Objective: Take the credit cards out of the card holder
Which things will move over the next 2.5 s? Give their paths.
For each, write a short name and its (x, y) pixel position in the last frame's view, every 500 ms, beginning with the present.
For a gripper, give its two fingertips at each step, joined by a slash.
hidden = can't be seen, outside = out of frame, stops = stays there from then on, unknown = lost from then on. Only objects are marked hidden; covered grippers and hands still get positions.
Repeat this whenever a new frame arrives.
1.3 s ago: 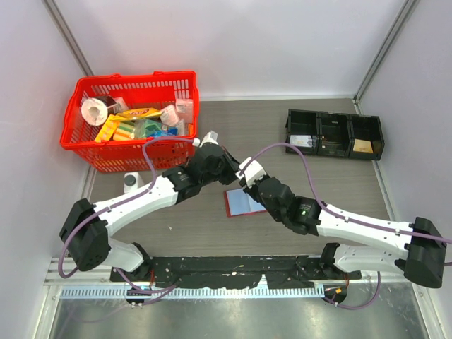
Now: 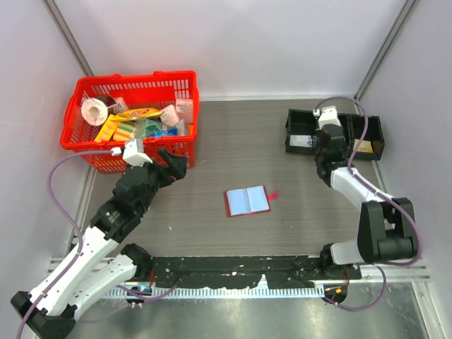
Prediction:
robot's right gripper: (342, 136)/(342, 136) (364, 125)/(364, 125) (359, 137)/(359, 137) (361, 142)/(366, 141) (364, 124)/(379, 123) (363, 117)/(383, 126)

